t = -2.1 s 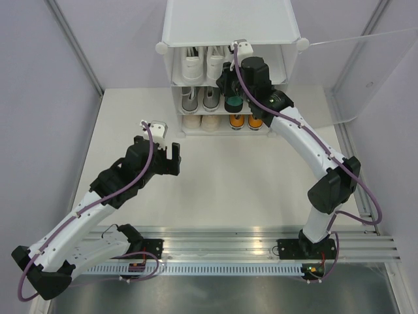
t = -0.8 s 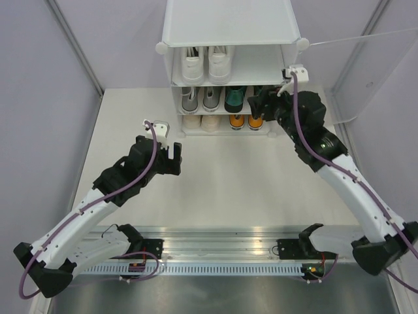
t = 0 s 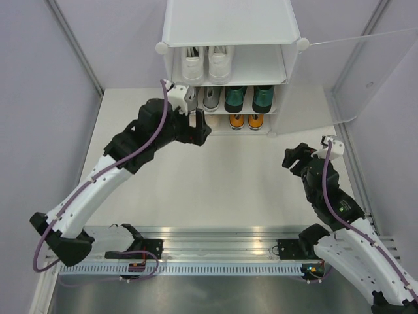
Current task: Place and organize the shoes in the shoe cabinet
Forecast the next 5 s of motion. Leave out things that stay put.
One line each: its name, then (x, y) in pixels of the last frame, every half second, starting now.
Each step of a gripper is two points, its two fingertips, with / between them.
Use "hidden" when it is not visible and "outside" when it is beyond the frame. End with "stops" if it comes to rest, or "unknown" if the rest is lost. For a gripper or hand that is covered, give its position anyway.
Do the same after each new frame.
translucent cabinet door: (340, 80) (340, 80) (340, 80) (340, 80) (340, 80) (340, 81) (341, 85) (343, 97) (341, 110) stops
robot's left gripper: (188, 123)/(210, 130) (199, 129)/(220, 138) (170, 157)/(191, 165) (170, 157)/(191, 166) (171, 158)/(192, 166) stops
robot's right gripper: (286, 150)/(303, 155) (298, 115)/(317, 125) (363, 31)/(379, 50) (358, 23)/(371, 44) (354, 29)/(365, 50) (354, 33)/(366, 54) (356, 37)/(369, 58) (358, 49)/(374, 70) (358, 68)/(375, 90) (340, 93)/(358, 112) (404, 64)/outside

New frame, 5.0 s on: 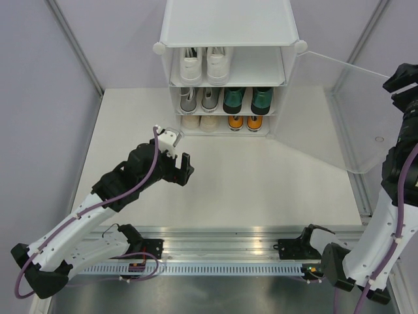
translucent cabinet door: (340, 111) (340, 111) (340, 111) (340, 112) (340, 114) (340, 114) (340, 114) (339, 117) (337, 123) stops
robot's right gripper: (404, 64)/outside (413, 61)/outside outside outside (402, 73)/(413, 82) (416, 68)/outside outside outside (393, 81)/(405, 89) (385, 80)/(400, 91) (411, 77)/outside

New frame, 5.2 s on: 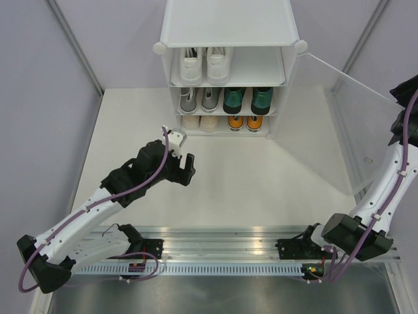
translucent cabinet door: (336, 124) (331, 130) (322, 135) (313, 139) (308, 140) (304, 141) (300, 141) (300, 141) (275, 132) (235, 118) (230, 96)
robot's left gripper: (174, 161)/(194, 170) (174, 161)/(194, 171) (174, 161)/(194, 171) (175, 161)/(195, 171) (175, 161)/(195, 171) (175, 162)/(195, 172) (175, 162)/(195, 172) (174, 161)/(194, 171) (171, 160)/(191, 169) (145, 153)/(170, 158) (147, 153)/(172, 158)
robot's right gripper: (404, 84)/(417, 98) (391, 93)/(405, 106) (357, 104)/(372, 120) (337, 113)/(347, 129) (334, 113)/(344, 131) (331, 117)/(339, 134) (323, 114)/(327, 129) (318, 114)/(321, 128) (267, 122)/(276, 132) (235, 136)/(249, 141) (209, 120)/(227, 118)

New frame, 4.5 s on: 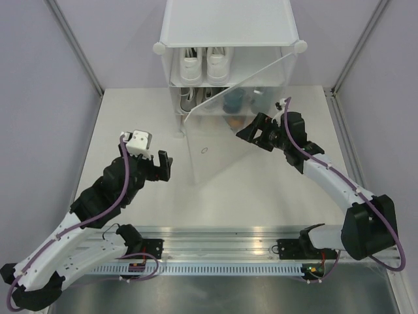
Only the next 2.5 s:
translucent cabinet door: (235, 119) (231, 97) (229, 91) stops
robot's left gripper: (147, 153)/(172, 158) (147, 153)/(172, 158) (149, 153)/(173, 158) (147, 152)/(172, 156) (137, 151)/(162, 152) (129, 150)/(155, 149)
robot's right gripper: (237, 135)/(251, 141) (211, 123)/(229, 122) (210, 112)/(230, 111) (220, 118)/(242, 115) (262, 127)/(287, 130) (271, 131)/(296, 137)

